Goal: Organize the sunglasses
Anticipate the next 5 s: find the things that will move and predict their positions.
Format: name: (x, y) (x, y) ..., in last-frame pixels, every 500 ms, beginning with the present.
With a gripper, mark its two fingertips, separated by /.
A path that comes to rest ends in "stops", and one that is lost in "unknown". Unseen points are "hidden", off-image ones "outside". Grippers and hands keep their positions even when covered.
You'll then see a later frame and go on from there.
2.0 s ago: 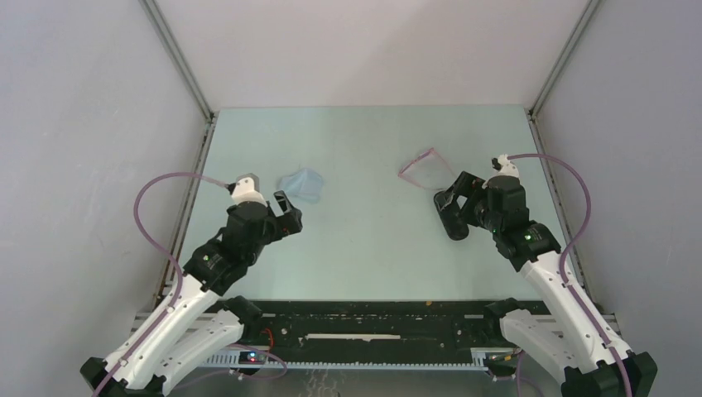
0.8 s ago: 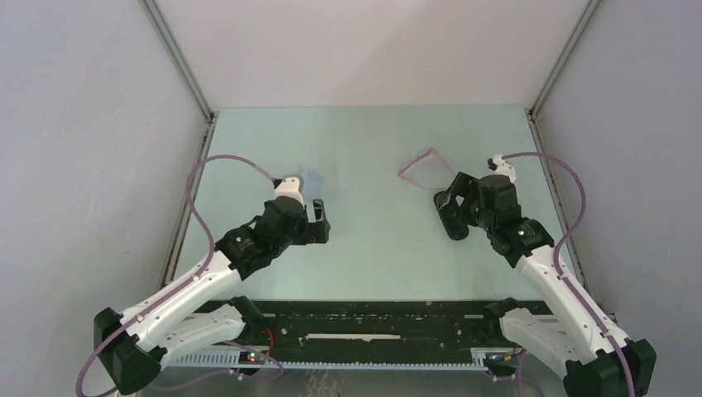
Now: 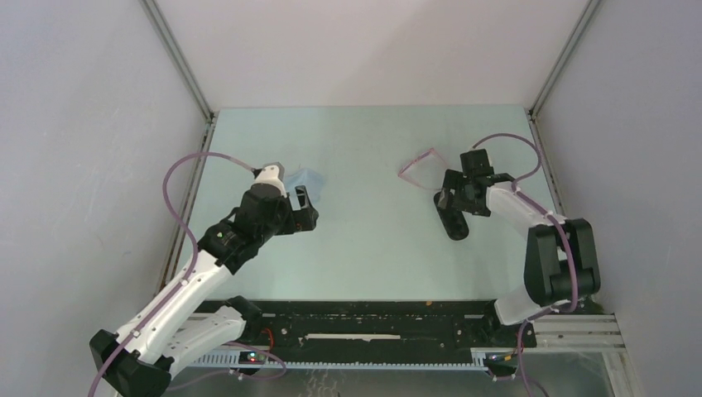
black glasses case: (451, 215) (451, 215) (420, 218) (394, 215) (381, 203) (373, 201) (369, 201) (367, 199) (364, 199) (359, 199) (352, 203)
robot's left gripper: (285, 216)/(316, 213) (285, 217)/(315, 214) (282, 221)/(312, 217) (293, 212)/(321, 206) (334, 201)/(351, 192) (357, 193)/(369, 187) (361, 190)/(369, 184) (359, 192)/(365, 186) (361, 191)/(364, 186) (354, 191)/(357, 185) (346, 196)/(351, 189)
robot's right gripper: (444, 206)/(471, 212) (440, 217)/(462, 219) (421, 218)/(441, 221) (386, 215)/(397, 222) (377, 201)/(382, 209) (370, 200)/(373, 210) (365, 198)/(367, 208) (365, 196)/(365, 208) (363, 197)/(362, 209) (370, 194)/(372, 209) (358, 201)/(361, 212)

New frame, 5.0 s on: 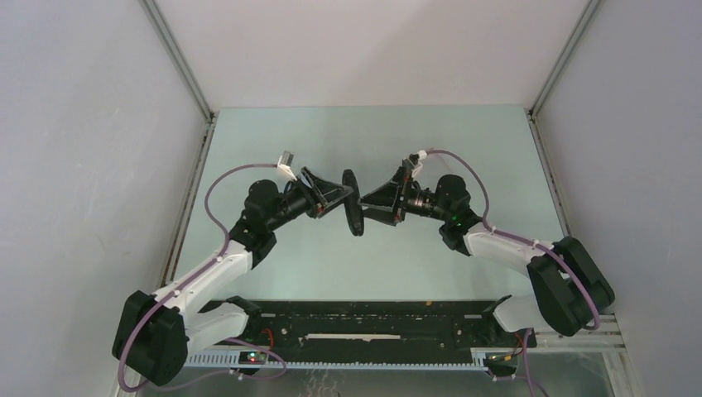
robot's right gripper: (358, 201)/(361, 212) (354, 200)/(355, 211) (351, 199)/(350, 211) (350, 202)/(350, 209) (350, 202)/(350, 210) (351, 200)/(350, 208) (350, 201)/(350, 210) (349, 207)/(347, 214) (347, 210)/(344, 217) (343, 206)/(342, 214) (342, 203)/(342, 210)

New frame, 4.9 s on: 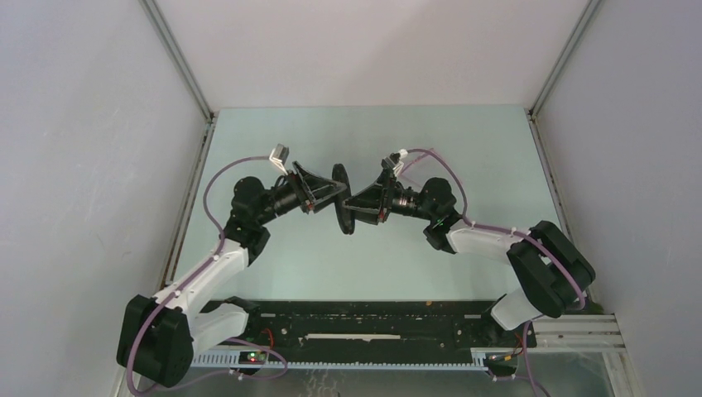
black glasses case: (343, 200) (343, 195) (344, 189) (344, 188) (349, 194) (355, 203) (361, 212) (379, 220) (397, 228) (403, 230) (403, 230)
robot's left gripper: (343, 192)/(345, 185) (339, 190)/(341, 184) (336, 188)/(337, 185) (335, 191)/(336, 193) (336, 200)/(336, 200) (336, 204)/(336, 204) (350, 208)/(351, 208) (384, 219)/(384, 219) (387, 229)/(392, 227) (377, 227)/(395, 222) (347, 194)/(367, 191)
robot's right gripper: (342, 204)/(342, 211) (350, 195)/(345, 205) (356, 184)/(348, 198) (359, 178)/(349, 193) (363, 181)/(355, 201) (374, 194)/(383, 206) (408, 202)/(432, 211) (435, 204)/(461, 215) (425, 212)/(453, 221) (411, 223)/(439, 228) (409, 223)/(431, 227)

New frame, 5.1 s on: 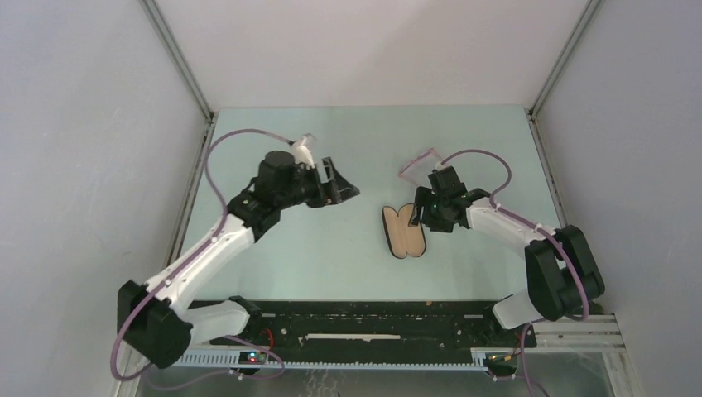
black glasses case: (404, 230) (411, 227) (421, 230) stops
light blue cleaning cloth: (303, 185) (303, 185) (303, 185) (303, 185) (303, 185) (304, 188) (312, 200) (340, 224) (336, 225) stops
robot's left gripper: (339, 194)/(358, 190) (314, 199)/(333, 192) (296, 203)/(319, 193) (273, 219)/(294, 205) (283, 206)/(297, 194) (296, 195)/(297, 194) (301, 200)/(301, 200) (334, 233)/(346, 228) (294, 230)/(308, 220) (295, 247)/(311, 239) (309, 237)/(317, 233)
robot's right gripper: (410, 224)/(430, 228) (424, 229)/(424, 229) (441, 235)/(447, 236) (435, 214)/(458, 220) (432, 213)/(455, 218) (428, 215)/(451, 220) (419, 219)/(441, 223) (412, 223)/(434, 226) (363, 252)/(385, 249) (351, 246)/(365, 245) (358, 239)/(359, 239)

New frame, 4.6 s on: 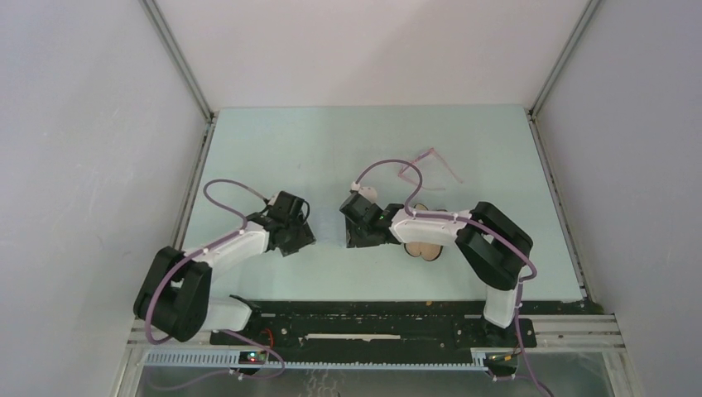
light blue cleaning cloth: (335, 225) (334, 224) (333, 223) (332, 226) (332, 235) (332, 243) (336, 244) (342, 237) (348, 228) stops
robot's left gripper: (298, 248)/(312, 241) (313, 233)/(319, 230) (320, 226)/(320, 226) (311, 213)/(311, 213) (291, 219)/(307, 213) (295, 230)/(317, 223) (313, 229)/(319, 227) (326, 221)/(326, 221) (319, 207)/(331, 203) (314, 243)/(324, 241) (325, 242)/(330, 240)
robot's right gripper: (350, 243)/(361, 242) (359, 238)/(359, 238) (359, 235)/(359, 235) (352, 236)/(352, 236) (357, 253)/(368, 251) (356, 235)/(365, 235) (354, 237)/(354, 237) (357, 222)/(357, 222) (366, 208)/(383, 208) (363, 233)/(375, 233) (366, 240)/(374, 240)

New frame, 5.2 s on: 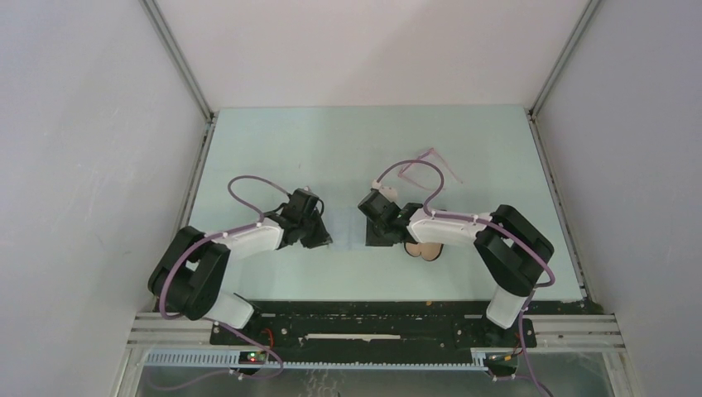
light blue cleaning cloth: (348, 228) (348, 228) (344, 235) (344, 244) stops
robot's left gripper: (328, 241)/(330, 240) (329, 241)/(329, 241) (325, 254)/(325, 254) (313, 263)/(320, 260) (319, 263)/(322, 262) (322, 262)/(322, 262) (320, 264)/(320, 264) (314, 264)/(321, 261) (318, 264)/(325, 261) (323, 262)/(328, 260) (326, 262)/(326, 262)
robot's right gripper: (368, 242)/(374, 242) (366, 244)/(370, 244) (365, 252)/(365, 252) (371, 264)/(378, 264) (367, 264)/(373, 264) (365, 263)/(368, 263) stops

